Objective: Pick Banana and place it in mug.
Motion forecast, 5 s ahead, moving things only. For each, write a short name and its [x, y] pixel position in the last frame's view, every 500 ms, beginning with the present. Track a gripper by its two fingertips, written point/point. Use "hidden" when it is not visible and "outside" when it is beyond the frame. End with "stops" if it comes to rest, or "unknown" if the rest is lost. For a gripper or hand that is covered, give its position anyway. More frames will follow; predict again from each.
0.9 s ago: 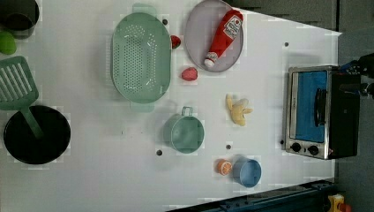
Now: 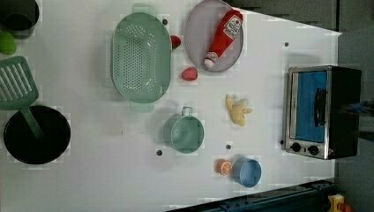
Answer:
peeled toy banana: [238, 110] [238, 110] [238, 110] [238, 110] [237, 110] [240, 110] [243, 110] [279, 109] [299, 107] [256, 114] [202, 125]
black robot gripper: [339, 110]/[354, 134] [280, 118]/[298, 133] [250, 112]/[269, 123] [238, 110]/[254, 117] [228, 111]/[240, 115] [229, 110]/[238, 113] [234, 110]/[241, 112] [269, 108]/[275, 110] [288, 106]/[294, 108] [245, 115]/[251, 117] [193, 126]/[199, 128]

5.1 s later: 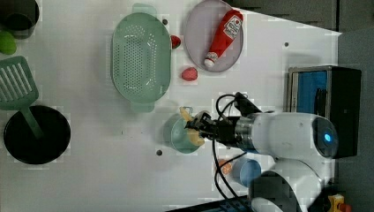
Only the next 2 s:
peeled toy banana: [193, 127] [192, 131] [182, 132] stops
black robot gripper: [185, 127]/[191, 129] [185, 125]/[200, 135] [196, 113]/[216, 132] [260, 105]/[282, 127] [349, 88]/[369, 114]

